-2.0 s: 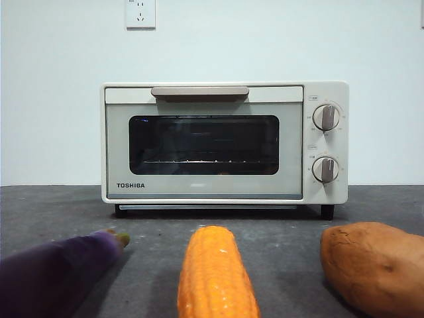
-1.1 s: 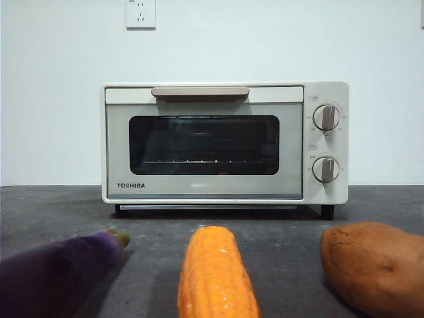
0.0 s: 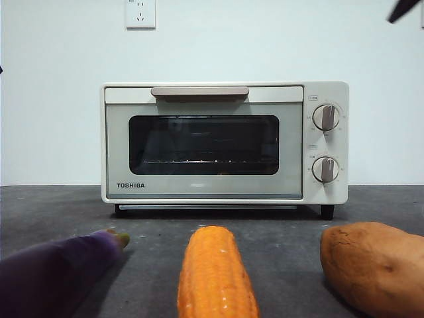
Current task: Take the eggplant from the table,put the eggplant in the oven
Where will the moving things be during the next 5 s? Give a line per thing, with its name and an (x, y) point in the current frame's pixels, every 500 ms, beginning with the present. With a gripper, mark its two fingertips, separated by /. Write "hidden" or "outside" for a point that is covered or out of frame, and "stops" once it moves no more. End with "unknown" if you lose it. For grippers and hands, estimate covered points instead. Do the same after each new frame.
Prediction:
purple eggplant: (50, 278) (50, 278) (50, 278) (50, 277) (78, 212) (169, 56) hidden hidden hidden hidden hidden
toaster oven door: (204, 142) (204, 142) (204, 142) (204, 142) (204, 142) (204, 142) (204, 142) (204, 142) (204, 142) (201, 146) (197, 204)
left gripper: (2, 70)/(2, 70) (2, 71)/(2, 71) (1, 71)/(1, 71) (1, 72)/(1, 72) (3, 67)/(2, 68) (36, 48)/(33, 51) (129, 36)/(126, 39) (177, 53)/(174, 56) (198, 82)/(194, 84) (198, 105)/(193, 107) (197, 113)/(190, 114)
right gripper: (390, 22)/(423, 70) (237, 54)/(293, 105) (59, 131)/(148, 167) (20, 264)/(110, 281) (13, 202)/(83, 196) (53, 103)/(129, 73) outside outside outside outside outside

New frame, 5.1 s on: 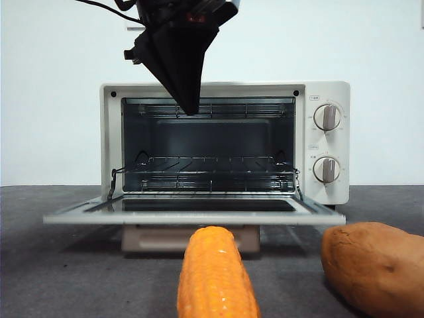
purple eggplant: hidden hidden (263, 48) (217, 126) (221, 148) (220, 150) (219, 151) (219, 152) (219, 152) (219, 152) (219, 148)
toaster oven door: (197, 213) (197, 213) (197, 213) (197, 213) (197, 213) (197, 213) (197, 213) (197, 213) (197, 213) (197, 212) (197, 200)
left gripper: (197, 113)/(190, 115) (139, 96)/(133, 98) (81, 64)/(76, 66) outside outside outside outside (12, 142)/(8, 146) (37, 192)/(31, 196) (59, 238)/(53, 243) (74, 215)/(69, 221)
right gripper: outside outside outside (184, 127)/(181, 137) (188, 149)/(185, 158) (186, 151)/(182, 159) (181, 142)/(177, 150) (177, 117)/(174, 119) outside outside outside

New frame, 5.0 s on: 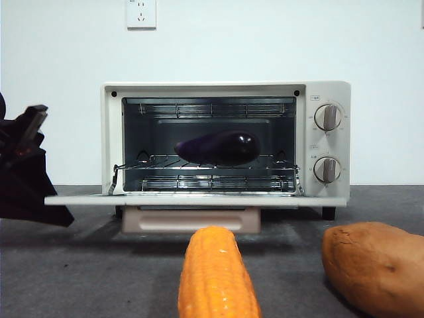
toaster oven door: (197, 202) (203, 159) (205, 142) stops
left gripper: (74, 220)/(68, 227) (84, 88)/(81, 92) (82, 5)/(79, 9) (45, 17)/(41, 22) (6, 131)/(2, 137) outside outside outside outside outside outside
right gripper: outside outside (326, 72)/(333, 74) (375, 101)/(380, 105) (386, 111)/(390, 117) (385, 109)/(389, 115) (386, 108)/(390, 114) (385, 103)/(388, 109) (384, 101)/(388, 107) (385, 101)/(389, 107) outside

